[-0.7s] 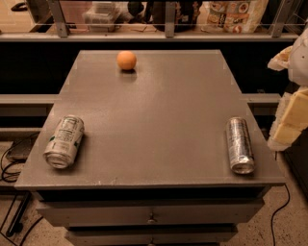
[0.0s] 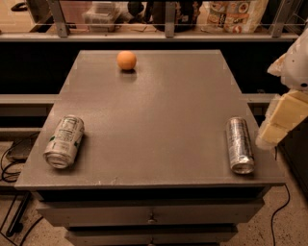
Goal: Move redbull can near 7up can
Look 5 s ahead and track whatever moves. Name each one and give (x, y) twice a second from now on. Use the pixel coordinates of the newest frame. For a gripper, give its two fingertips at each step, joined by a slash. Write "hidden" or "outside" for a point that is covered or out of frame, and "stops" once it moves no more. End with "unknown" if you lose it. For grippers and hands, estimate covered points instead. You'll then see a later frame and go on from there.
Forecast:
slim silver Red Bull can: (240, 145) (240, 145) (240, 145) (240, 146) (237, 146) (224, 139) (195, 125) (185, 124) (159, 123) (129, 123) (109, 124)
robot gripper: (261, 145)/(270, 71) (239, 145)/(265, 86) (223, 148)/(257, 103) (216, 151)/(247, 120) (217, 146)/(235, 129) (208, 137)/(218, 127) (180, 123)/(190, 113) (170, 122)/(180, 112) (145, 120)/(155, 111) (116, 118)/(128, 111) (97, 116)/(111, 112)

